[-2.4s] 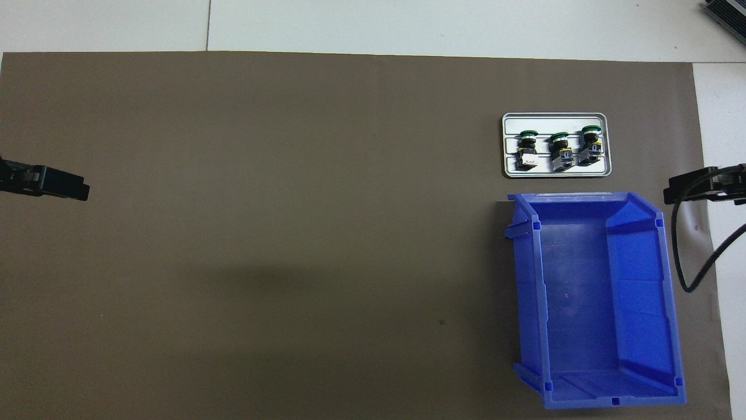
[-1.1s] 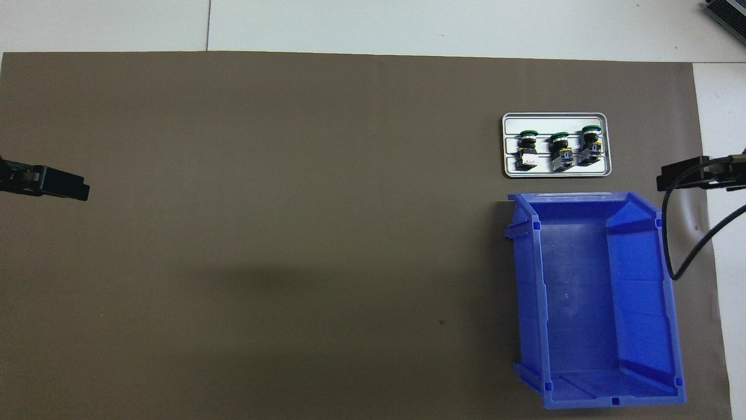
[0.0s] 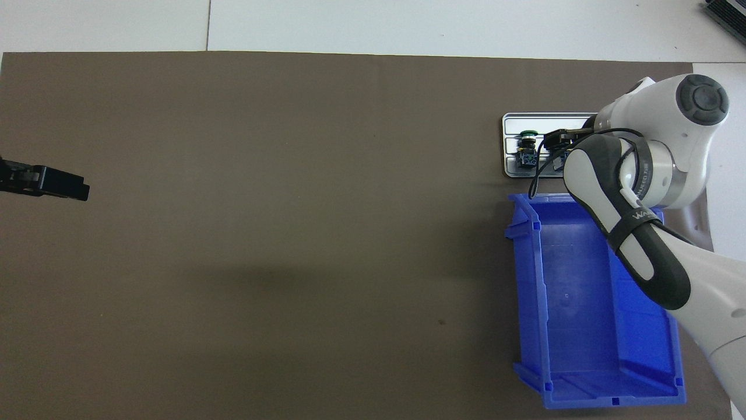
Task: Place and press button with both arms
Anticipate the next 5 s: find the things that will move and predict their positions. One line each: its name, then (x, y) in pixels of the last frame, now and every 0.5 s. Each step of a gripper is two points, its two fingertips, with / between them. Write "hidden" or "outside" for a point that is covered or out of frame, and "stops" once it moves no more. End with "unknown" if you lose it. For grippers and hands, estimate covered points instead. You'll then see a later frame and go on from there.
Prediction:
green-capped push button: (561, 152) (561, 152) (561, 152) (565, 127) (534, 106) hidden hidden hidden (362, 236) (361, 237) hidden
robot's right gripper: (589, 145)/(549, 146) (582, 150)/(544, 153) (568, 154)/(551, 155) (570, 133)/(555, 133) (547, 114)/(533, 105) (432, 147)/(425, 132) (371, 216)/(367, 201) (367, 239)/(363, 226) (364, 244)/(362, 230) (362, 251)/(357, 224) (375, 237)/(362, 194)

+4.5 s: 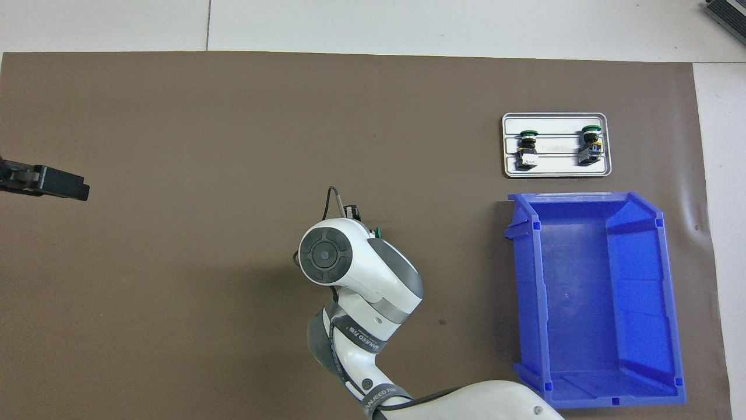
robot's left gripper: (80, 192)/(17, 186) (80, 192)/(17, 186) (80, 192)/(17, 186) (80, 192)/(17, 186) (80, 192)/(17, 186) (80, 192)/(17, 186) (123, 188)/(65, 168) (224, 211)/(189, 173) (297, 221)/(273, 176) (343, 233)/(325, 189) (367, 244)/(353, 203)
robot's right gripper: (362, 251)/(357, 224) (375, 238)/(362, 194) (456, 197)/(427, 156) (572, 180)/(526, 147) (675, 181)/(616, 166) outside/(687, 179) (745, 196)/(677, 190) (735, 196)/(668, 194) stops

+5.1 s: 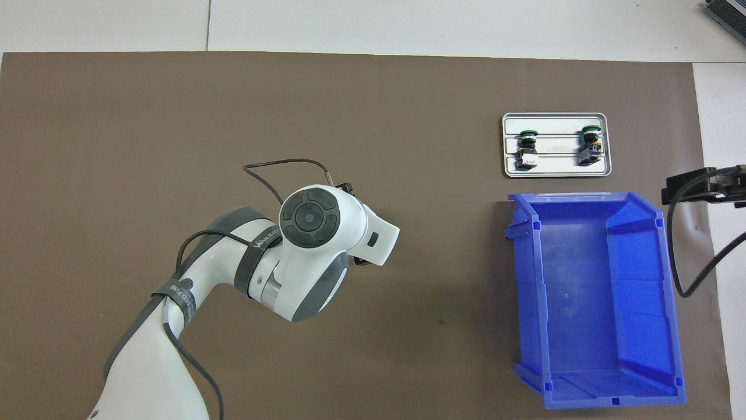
green-capped push button: hidden hidden hidden hidden hidden (319, 184) (293, 183) (285, 188) (293, 193) (309, 199) (313, 216)
robot's left gripper: (368, 244)/(354, 203) (375, 249)/(363, 210) (382, 257)/(371, 219) (380, 245)/(376, 228) (377, 225)/(371, 209) (347, 192)/(337, 176) (304, 184)/(295, 170) (299, 189)/(290, 175) (307, 192)/(297, 179) (321, 197)/(311, 184) (324, 214)/(315, 200)

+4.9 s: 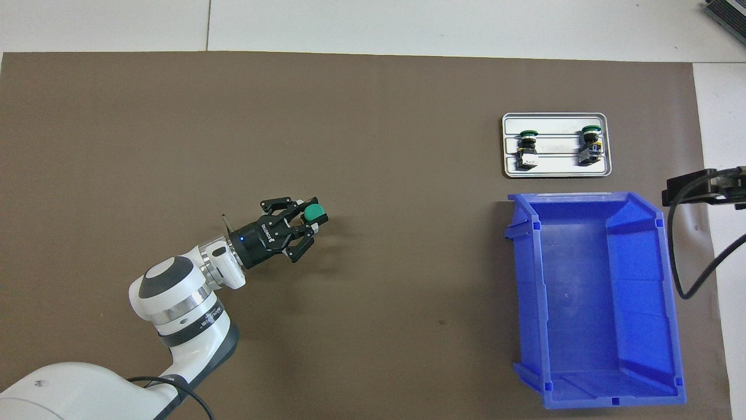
robot's left gripper: (324, 213)/(315, 199) (319, 219)/(304, 196) (313, 221)/(294, 192) (284, 205)/(264, 179) (254, 196)/(236, 172) (246, 191)/(225, 170) (238, 185)/(214, 164) (249, 183)/(225, 166) (269, 190)/(268, 190) (292, 214)/(292, 213) (305, 223)/(304, 222)

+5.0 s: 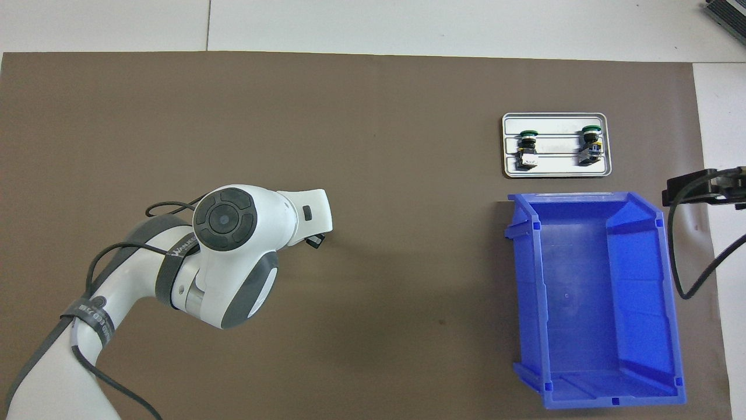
robot's left gripper: (305, 223)/(304, 222) (308, 224)/(308, 224) (300, 214)/(299, 214) (251, 206)/(250, 206) (171, 196)/(150, 189) (97, 188)/(40, 178) (49, 176)/outside (36, 171)/outside (46, 189)/outside (54, 195)/outside (54, 196)/outside
robot's right gripper: (736, 202)/(668, 199) (736, 202)/(668, 199) (736, 202)/(668, 199) (736, 202)/(668, 199) (736, 202)/(668, 199) (725, 201)/(658, 199) (606, 197)/(545, 199) (411, 212)/(361, 205) (337, 232)/(292, 224) (327, 224)/(285, 216) (329, 229)/(293, 223)

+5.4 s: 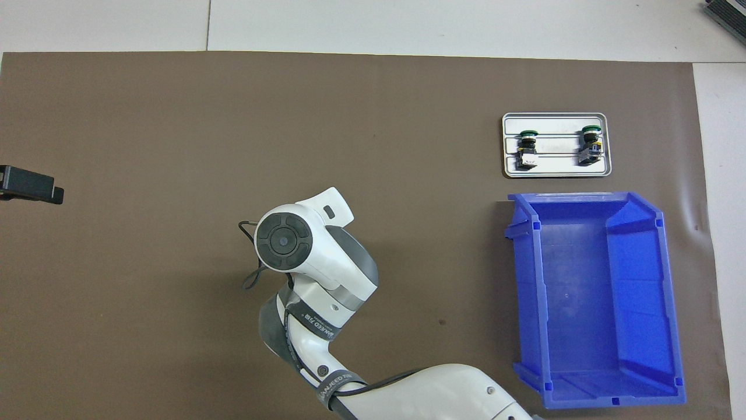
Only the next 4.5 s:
robot's right gripper: (319, 227)/(301, 223) (323, 218)/(305, 213) (392, 175)/(370, 171) (515, 158)/(489, 158) (592, 207)/(569, 209) (601, 246)/(580, 248) (592, 250)/(572, 251) (587, 250)/(568, 251) (604, 247)/(561, 250) (646, 230)/(594, 231)

